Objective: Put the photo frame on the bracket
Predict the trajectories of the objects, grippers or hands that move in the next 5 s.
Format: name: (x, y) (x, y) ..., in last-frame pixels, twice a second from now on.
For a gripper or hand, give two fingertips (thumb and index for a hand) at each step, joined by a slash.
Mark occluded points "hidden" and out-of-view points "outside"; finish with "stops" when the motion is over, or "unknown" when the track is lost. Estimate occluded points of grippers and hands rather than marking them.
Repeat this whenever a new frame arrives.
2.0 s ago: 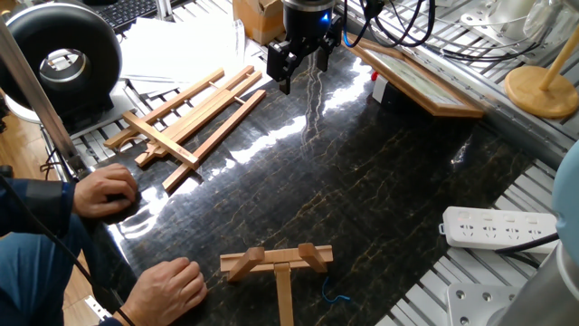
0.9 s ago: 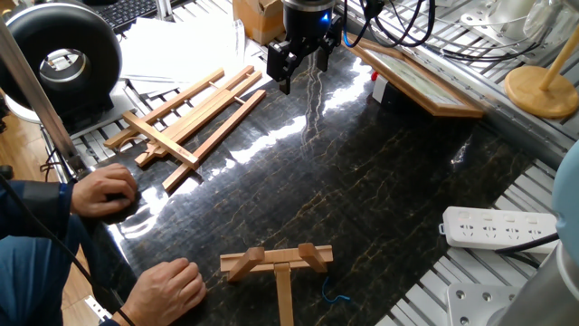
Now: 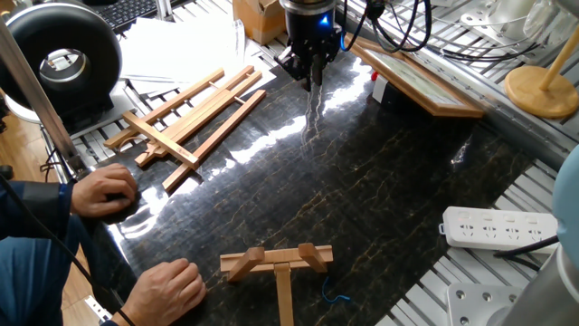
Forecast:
gripper: (310, 86)/(310, 85) (315, 84)/(316, 84) (321, 77)/(321, 77) (317, 60)/(318, 60) (328, 50)/(328, 49) (347, 40)/(347, 40) (356, 53)/(356, 53) (361, 62)/(361, 62) (364, 61)/(364, 60) (346, 75)/(357, 61) (350, 86)/(366, 67)

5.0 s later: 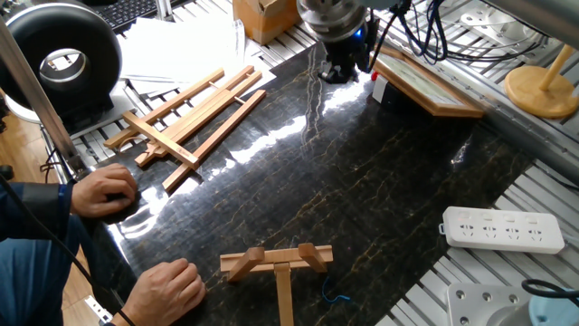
wooden photo frame: (413, 78) (413, 78) (413, 78) (413, 78) (413, 78) (413, 78) (414, 76) (417, 73) (421, 70) (423, 67) (425, 65)
gripper: (350, 85)/(365, 67) (358, 89)/(375, 69) (367, 82)/(383, 61) (367, 76)/(382, 56) (368, 74)/(382, 55) (371, 74)/(385, 54) (376, 71)/(388, 52) (383, 62)/(395, 43) (389, 52)/(398, 36) (393, 46)/(400, 32) (397, 38)/(401, 29)

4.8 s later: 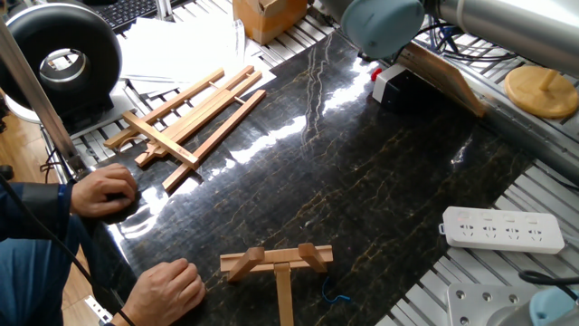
wooden photo frame: (424, 66) (426, 63) (428, 60) (424, 51) (423, 40) (419, 35) (418, 27) (421, 22) (429, 25) (436, 34) (438, 44)
gripper: (395, 42)/(401, 30) (398, 31)/(398, 30) (399, 26)/(399, 25) (408, 5)/(408, 4) outside outside outside outside outside (424, 4)/(424, 3) (428, 15)/(428, 14)

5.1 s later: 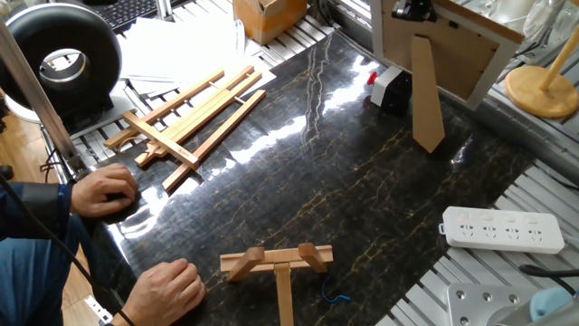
wooden photo frame: (438, 46) (429, 46) (419, 43) (411, 39) (409, 36) (412, 34) (414, 34) (419, 40) (411, 59) (392, 85) (366, 106)
black and white box with red button: (392, 91) (391, 91) (389, 90) (389, 89) (388, 90) (384, 94) (377, 107) (376, 107) (376, 107) hidden hidden
gripper: (428, 17)/(428, 16) (418, 21)/(418, 21) (402, 17)/(402, 17) (390, 11)/(391, 10) (388, 9)/(388, 8) outside outside outside (389, 12)/(389, 11) (370, 32)/(371, 32) (346, 48)/(346, 48)

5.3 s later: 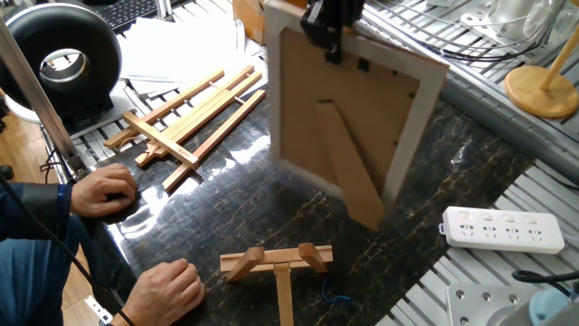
wooden photo frame: (349, 116) (329, 118) (331, 105) (332, 91) (322, 87) (320, 95) (323, 117) (326, 129) (329, 121) (323, 110) (312, 101)
small wooden easel bracket: (279, 271) (279, 271) (279, 271) (279, 271) (279, 271) (279, 271) (279, 271) (279, 271) (316, 272) (341, 273) (342, 273)
human hand on the right: (185, 261)/(195, 265) (185, 261)/(195, 265) (182, 263)/(192, 265) (177, 267)/(188, 264) (178, 268)/(189, 264) (179, 269)/(190, 266) (190, 271)/(211, 279) (220, 268)/(244, 279) (269, 276)/(289, 282) (266, 285)/(281, 287) (222, 287)/(231, 284)
gripper: (333, 57)/(333, 57) (313, 68)/(313, 68) (320, 59)/(321, 58) (321, 46)/(321, 45) (311, 41)/(311, 41) (311, 45)/(311, 44) (311, 67)/(311, 67) (311, 83)/(311, 82) (316, 71)/(316, 70) (315, 58)/(314, 57) (305, 53)/(304, 52)

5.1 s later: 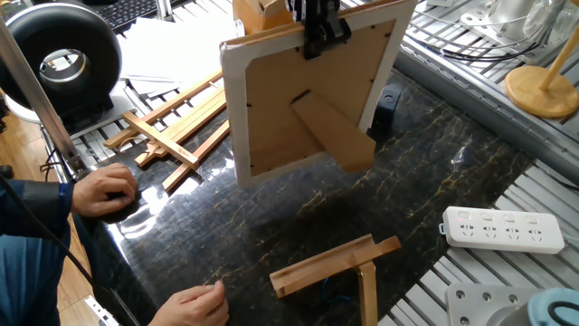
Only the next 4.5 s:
wooden photo frame: (310, 100) (324, 107) (337, 114) (348, 120) (332, 139) (313, 151) (336, 156) (338, 161) (340, 167) (337, 171)
small wooden easel bracket: (342, 273) (342, 273) (342, 273) (342, 273) (342, 273) (342, 273) (342, 273) (333, 270) (323, 268) (346, 269)
human hand on the right: (214, 287)/(222, 283) (212, 286)/(220, 283) (211, 285)/(219, 283) (210, 284)/(218, 283) (210, 284)/(218, 283) (210, 284)/(218, 283) (252, 300)/(280, 314) (256, 295)/(282, 304) (261, 290)/(283, 295) (286, 291)/(306, 292)
gripper: (305, 53)/(305, 52) (313, 63)/(313, 62) (334, 54)/(334, 53) (339, 69)/(339, 69) (323, 81)/(322, 80) (308, 96)/(307, 95) (329, 104)/(328, 104) (334, 115)/(334, 114) (335, 121)/(335, 120) (329, 127)/(329, 126)

